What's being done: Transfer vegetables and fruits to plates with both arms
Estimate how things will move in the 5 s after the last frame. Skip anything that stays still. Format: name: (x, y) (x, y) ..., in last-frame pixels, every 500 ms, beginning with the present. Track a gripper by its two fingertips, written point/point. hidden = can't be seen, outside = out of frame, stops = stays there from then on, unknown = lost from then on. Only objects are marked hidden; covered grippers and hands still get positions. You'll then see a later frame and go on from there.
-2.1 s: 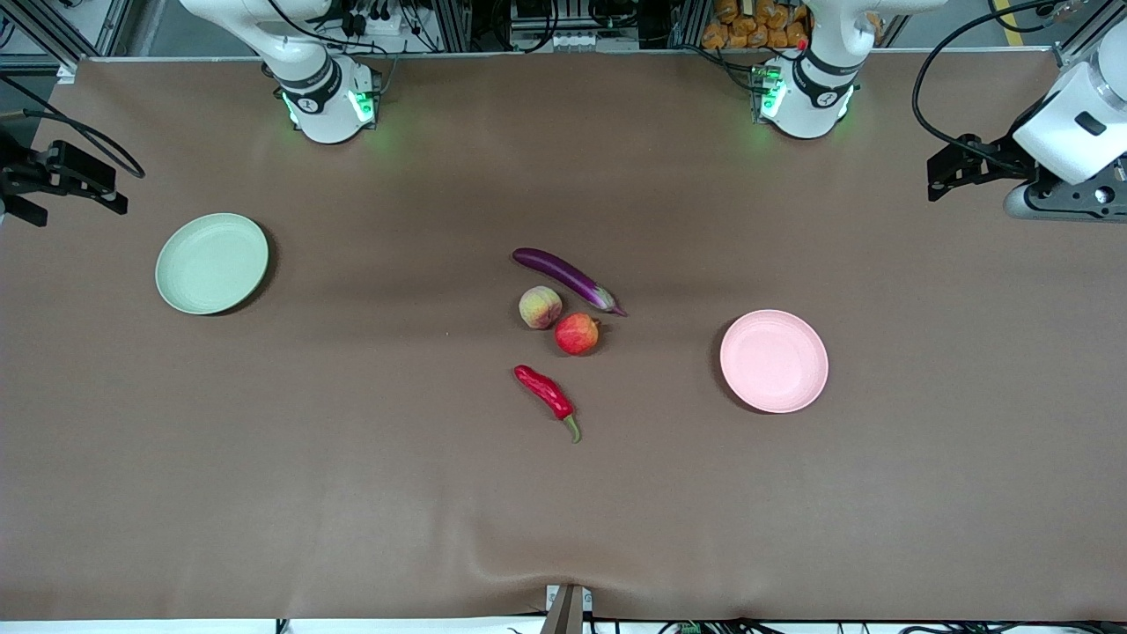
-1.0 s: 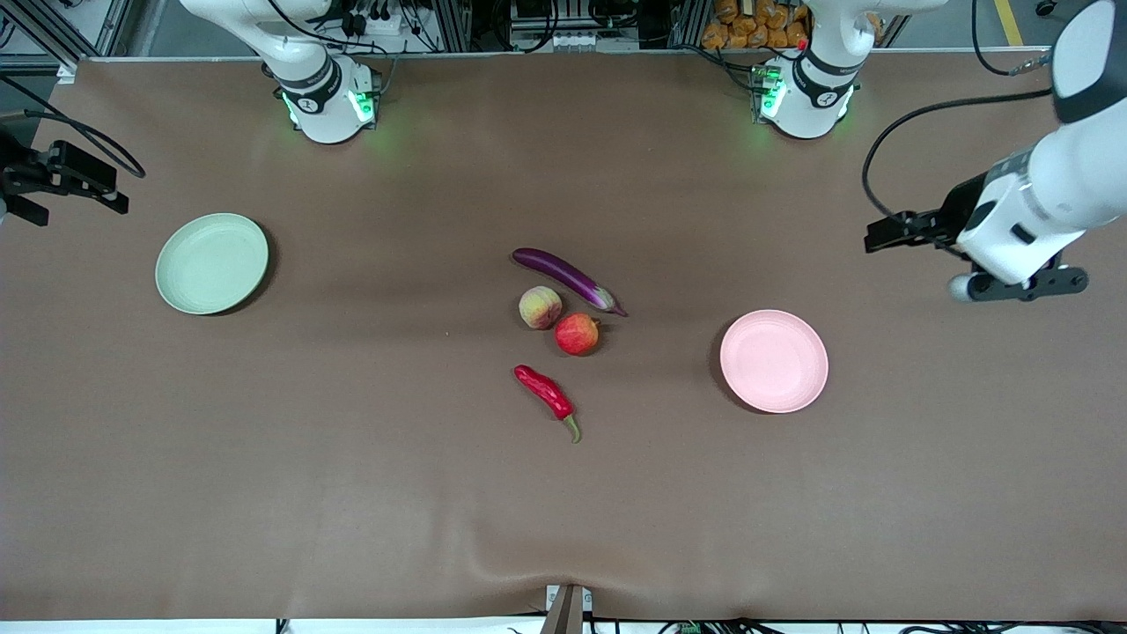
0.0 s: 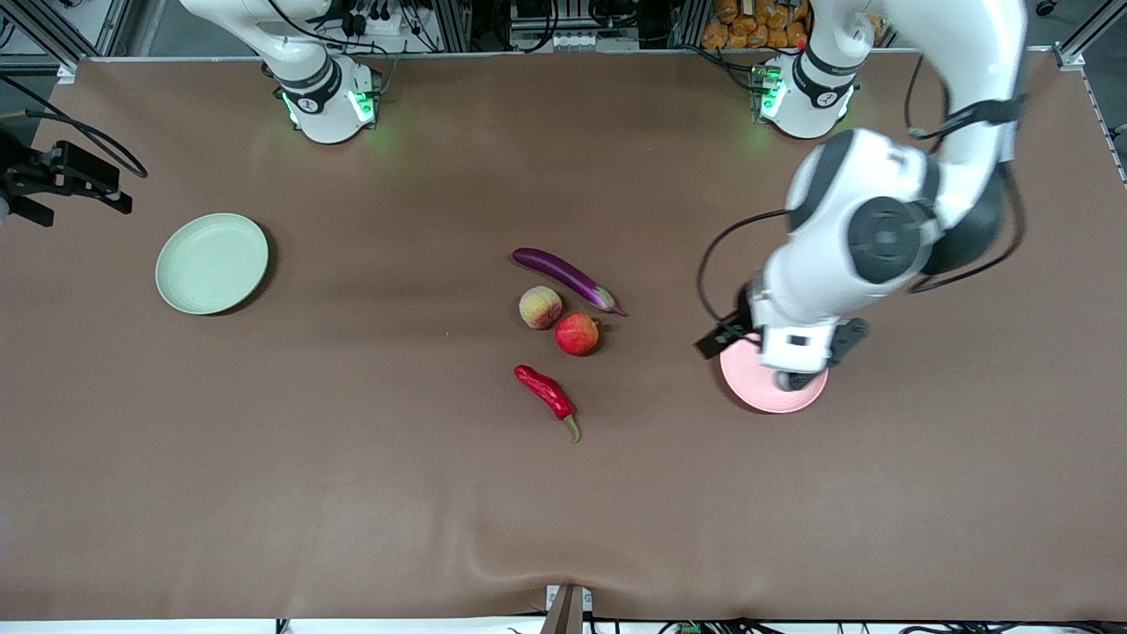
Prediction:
red chili pepper: (548, 396) (548, 396) (548, 396) (548, 396) (548, 396) (548, 397) (544, 399) (531, 405) (581, 411) (673, 386) (745, 365)
robot's left gripper: (706, 346)/(749, 310) (616, 367)/(646, 324) (568, 390)/(589, 348) (557, 417)/(573, 378) (548, 424)/(566, 388) (545, 424)/(564, 392) (544, 421)/(557, 400) (542, 415)/(549, 405) (585, 426)/(590, 415) (695, 393)/(701, 380) (782, 385)/(789, 373)
robot's right gripper: (56, 219)/(129, 207) (57, 219)/(129, 206) (57, 218)/(130, 206) (57, 218)/(129, 206) (57, 218)/(129, 206) (73, 233)/(142, 221) (141, 292)/(200, 282) (215, 308)/(266, 302) (293, 295)/(337, 306) (457, 296)/(499, 323) (504, 292)/(544, 315)

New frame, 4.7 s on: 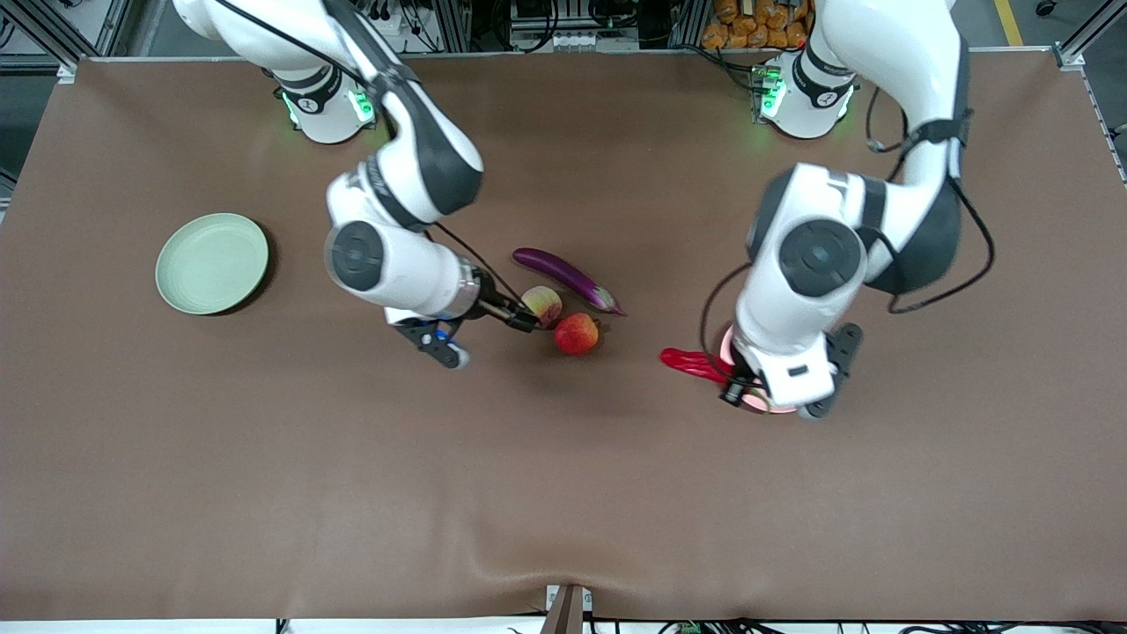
red chili pepper: (708, 370) (766, 361) (792, 353) (793, 345) stops
yellow-pink peach: (541, 306) (541, 306) (541, 306) (541, 306) (540, 308) (479, 303) (367, 298) (245, 297) (185, 290) (182, 279) (188, 275)
robot's left gripper: (735, 387)/(742, 374) (790, 381)/(797, 370) (810, 369)/(816, 359) (823, 359)/(829, 349) (809, 365)/(823, 340) (796, 375)/(820, 336) (751, 359)/(779, 321) (622, 320)/(648, 280) (550, 320)/(570, 282) (540, 307)/(561, 270) (547, 299)/(567, 261)
robot's right gripper: (491, 293)/(532, 319) (509, 291)/(547, 314) (518, 295)/(551, 322) (525, 289)/(558, 316) (530, 294)/(554, 313) (498, 293)/(522, 314) (344, 289)/(378, 303) (217, 294)/(252, 296) (149, 287)/(179, 282) (165, 274)/(192, 270) (134, 284)/(173, 274)

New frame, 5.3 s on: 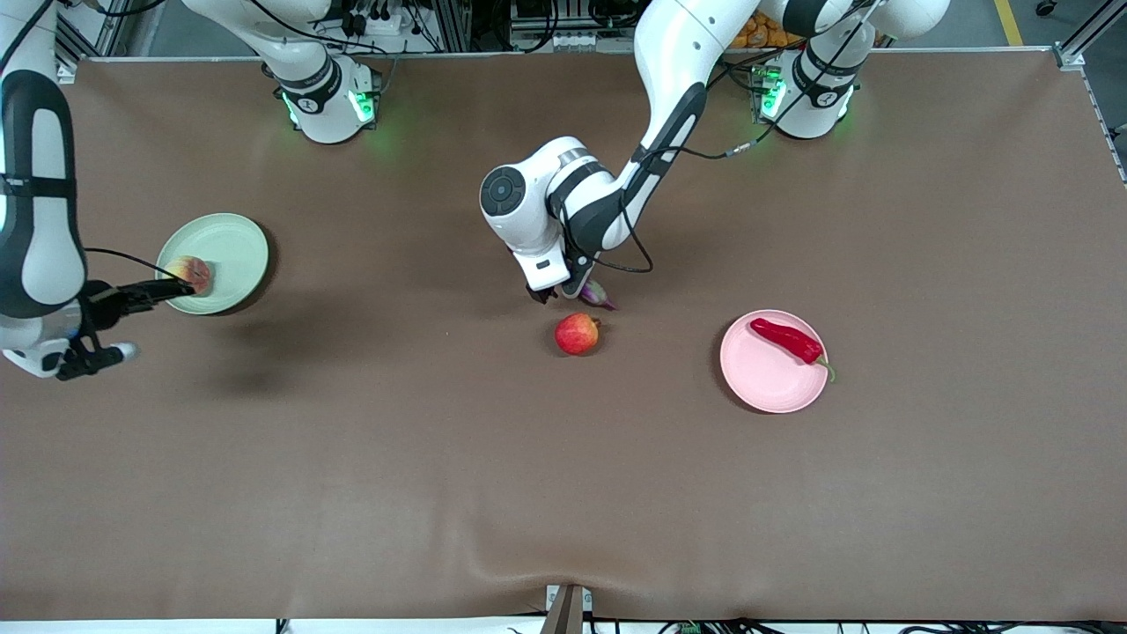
purple eggplant: (560, 271) (560, 271) (560, 269) (608, 263) (729, 300) (792, 328) (789, 339) (783, 347) (779, 354) (775, 359) (773, 362)
red pomegranate: (578, 333) (578, 333) (578, 333) (578, 333) (578, 333) (578, 333) (578, 333) (578, 333) (581, 333) (539, 325) (457, 310)
robot's left gripper: (553, 294)/(574, 255) (563, 285)/(576, 259) (564, 284)/(572, 268) (615, 280)/(626, 263) (745, 323)/(758, 306) (790, 346)/(804, 332) (789, 356)/(802, 343) (785, 359)/(798, 346) (784, 366)/(796, 352) (778, 377)/(788, 362) (775, 383)/(787, 363)
robot's right gripper: (152, 304)/(192, 289) (201, 297)/(245, 293) (244, 288)/(288, 296) (331, 279)/(372, 299) (469, 286)/(507, 319) (547, 303)/(577, 337) (550, 315)/(575, 351) (561, 312)/(587, 345) (574, 317)/(594, 343) (553, 310)/(575, 336) (449, 295)/(481, 318)

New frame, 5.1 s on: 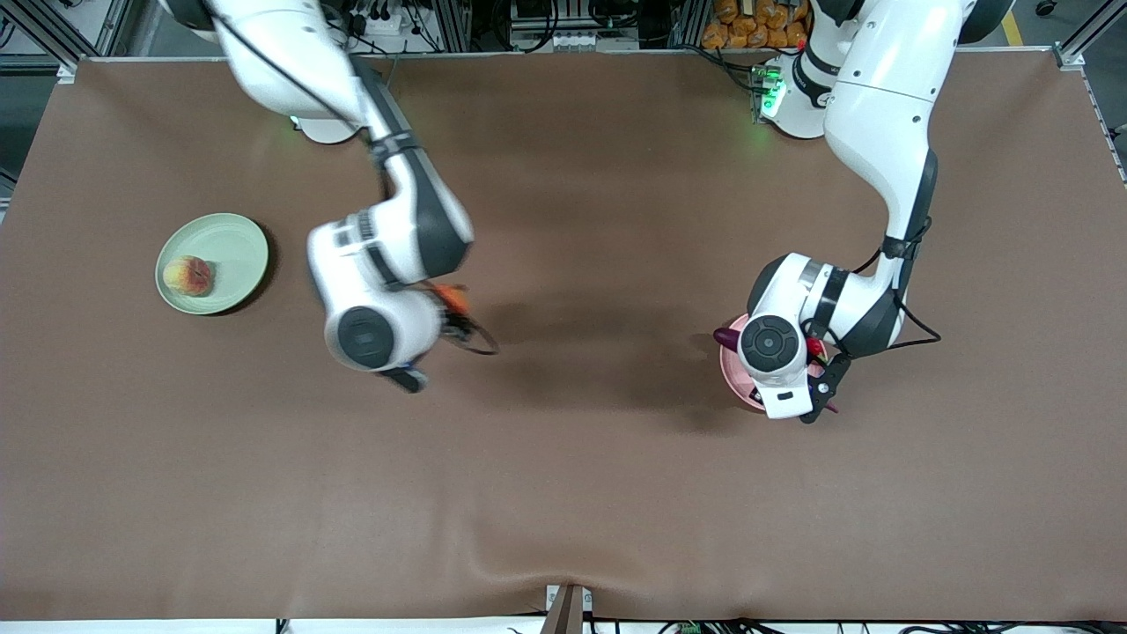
red pomegranate: (447, 308) (323, 297) (235, 285) (223, 276) (226, 275) stops
robot's left gripper: (773, 385)/(788, 361) (767, 392)/(791, 352) (768, 391)/(794, 351) (796, 374)/(833, 338) (840, 341)/(887, 312) (904, 314)/(959, 294) (921, 307)/(976, 289) (913, 306)/(968, 289) (911, 275)/(973, 265) (937, 232)/(1007, 224) (941, 202)/(1016, 204)
robot's right gripper: (428, 295)/(462, 317) (281, 294)/(319, 303) (214, 280)/(250, 284) (201, 271)/(235, 272) (197, 266)/(240, 268) (154, 330)/(210, 320) (115, 365)/(184, 338) (79, 273)/(157, 258) (71, 199)/(150, 189) (57, 218)/(135, 211) (33, 206)/(112, 201)

